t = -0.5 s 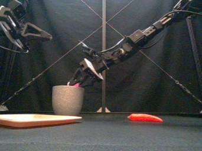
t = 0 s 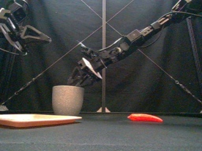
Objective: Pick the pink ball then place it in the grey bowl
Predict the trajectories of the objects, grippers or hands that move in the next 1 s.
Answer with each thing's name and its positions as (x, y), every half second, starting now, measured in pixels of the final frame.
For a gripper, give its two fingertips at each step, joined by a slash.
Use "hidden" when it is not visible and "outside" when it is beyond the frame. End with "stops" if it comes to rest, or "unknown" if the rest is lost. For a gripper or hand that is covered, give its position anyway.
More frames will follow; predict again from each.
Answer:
right gripper: (67, 86)/(76, 88) (88, 66)/(93, 71) (130, 43)/(128, 52)

